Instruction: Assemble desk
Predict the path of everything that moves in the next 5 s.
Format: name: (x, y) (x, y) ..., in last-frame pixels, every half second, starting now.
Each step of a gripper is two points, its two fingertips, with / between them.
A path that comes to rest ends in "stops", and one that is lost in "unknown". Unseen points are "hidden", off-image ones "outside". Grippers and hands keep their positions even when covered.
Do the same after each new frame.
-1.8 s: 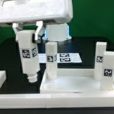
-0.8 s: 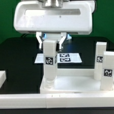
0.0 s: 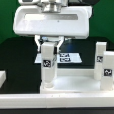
white tagged desk leg: (48, 65) (50, 66) (51, 69) (52, 69) (52, 69) (52, 70) (53, 70) (53, 70) (54, 71) stops
white desk top with attached legs: (78, 82) (74, 81) (74, 81) stops
gripper: (43, 53)/(54, 53) (45, 54)/(56, 55) (47, 57)/(57, 58) (45, 58)/(57, 59) (39, 54)/(62, 55) (44, 56)/(67, 56) (50, 56)/(60, 57) (49, 56)/(54, 59) (56, 57)/(55, 60) (49, 54)/(62, 58) (45, 58)/(70, 59)

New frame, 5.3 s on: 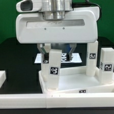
white tagged desk leg: (54, 71) (51, 71) (51, 71) (52, 72) (52, 72) (51, 72) (50, 72) (51, 72) stops
white desk top with attached legs: (75, 81) (75, 81) (76, 82) (76, 82) (76, 82) (76, 82) (76, 82) (78, 83) stops
gripper: (47, 60)/(67, 60) (48, 60)/(56, 61) (52, 60)/(52, 62) (47, 59)/(59, 63) (42, 60)/(62, 62) (44, 61)/(58, 61) (47, 60)/(55, 62) (51, 60)/(51, 63) (54, 59)/(57, 63) (44, 60)/(60, 63) (43, 61)/(65, 61)

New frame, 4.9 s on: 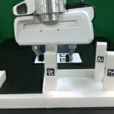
gripper: (43, 61)/(66, 61) (48, 61)/(57, 62) (56, 61)/(58, 63) (58, 61)/(57, 65) (49, 61)/(63, 65) (38, 60)/(61, 61) (45, 60)/(53, 61) (47, 59)/(49, 62) (52, 59)/(49, 62) (48, 59)/(60, 63) (40, 60)/(62, 61)

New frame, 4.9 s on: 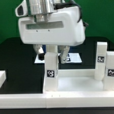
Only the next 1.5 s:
gripper: (43, 60)/(61, 62) (41, 61)/(57, 61) (46, 59)/(51, 61) (52, 59)/(50, 62)

